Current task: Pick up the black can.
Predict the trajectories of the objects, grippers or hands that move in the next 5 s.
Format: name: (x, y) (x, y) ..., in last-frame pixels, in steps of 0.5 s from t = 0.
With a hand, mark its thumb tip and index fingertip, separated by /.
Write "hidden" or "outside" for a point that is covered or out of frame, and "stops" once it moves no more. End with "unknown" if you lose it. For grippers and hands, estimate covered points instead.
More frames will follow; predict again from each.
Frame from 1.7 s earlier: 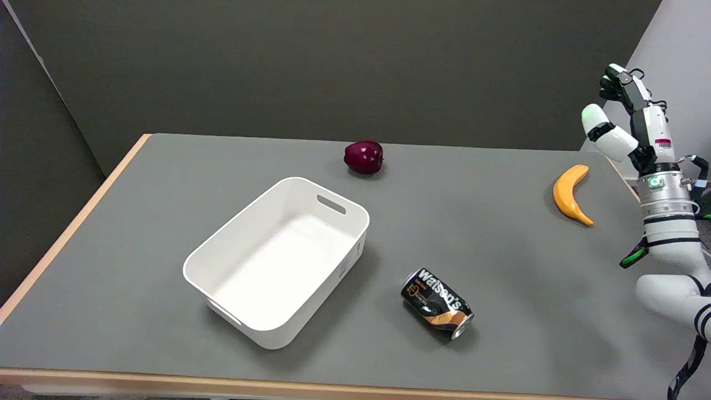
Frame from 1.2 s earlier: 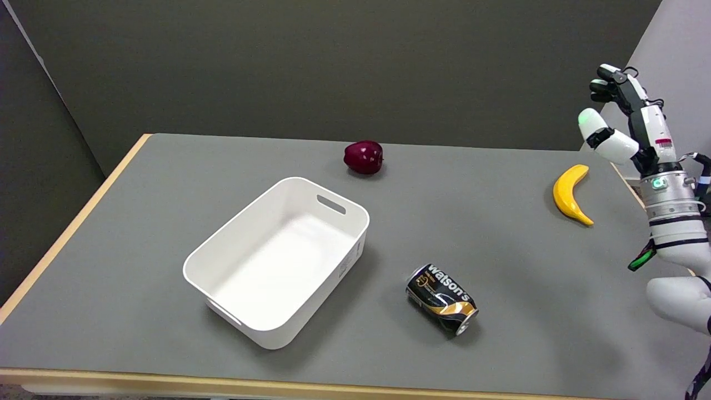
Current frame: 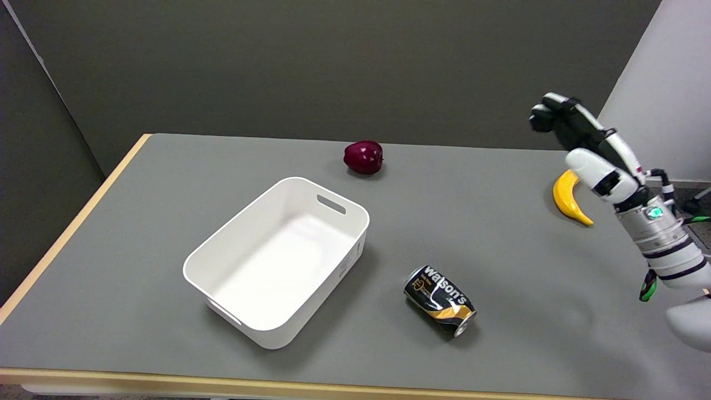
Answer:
white five-fingered robot hand: (570, 158)/(544, 98) (535, 207)/(510, 132) (500, 256)/(477, 167) (487, 302)/(451, 209) (488, 337)/(441, 239) (471, 335)/(424, 240) (455, 334)/(407, 241) (442, 332)/(393, 241) (443, 324)/(397, 236) (456, 322)/(415, 228) (459, 323)/(419, 233)

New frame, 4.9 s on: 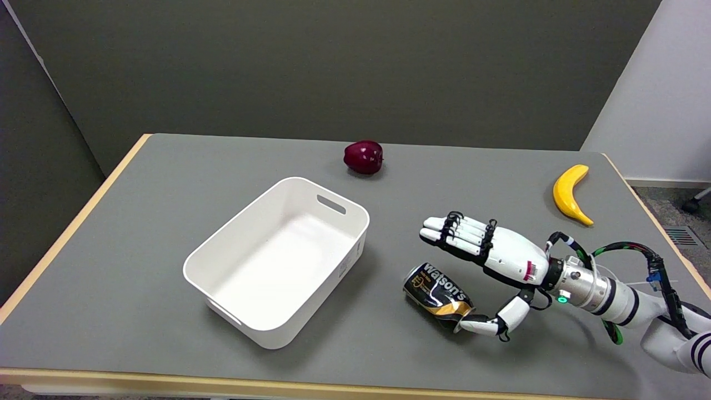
black Watson's can: (439, 298) (436, 294) (432, 290) (430, 287) (428, 287) (426, 287) (424, 285) (419, 280) stops
white five-fingered robot hand: (460, 323)/(420, 232) (458, 320)/(416, 234) (455, 317)/(411, 235) (453, 313)/(411, 236) (452, 305)/(425, 232) (451, 298)/(439, 229) (445, 291)/(447, 221) (433, 285)/(445, 208) (419, 282)/(440, 200) (400, 295)/(422, 216) (390, 299)/(409, 226)

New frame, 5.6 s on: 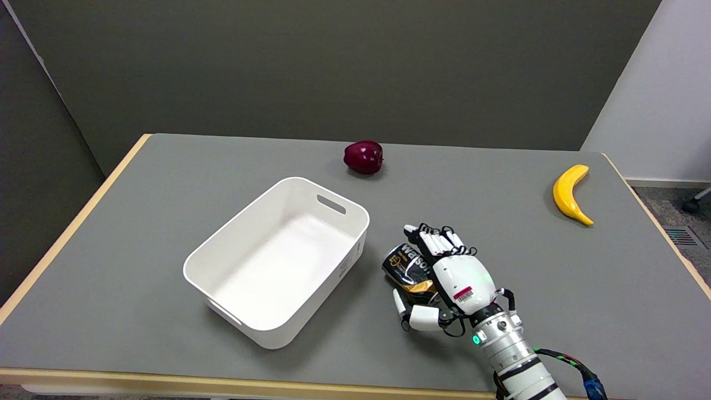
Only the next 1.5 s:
white five-fingered robot hand: (394, 291)/(404, 228) (393, 296)/(404, 229) (394, 298)/(405, 236) (394, 294)/(405, 242)

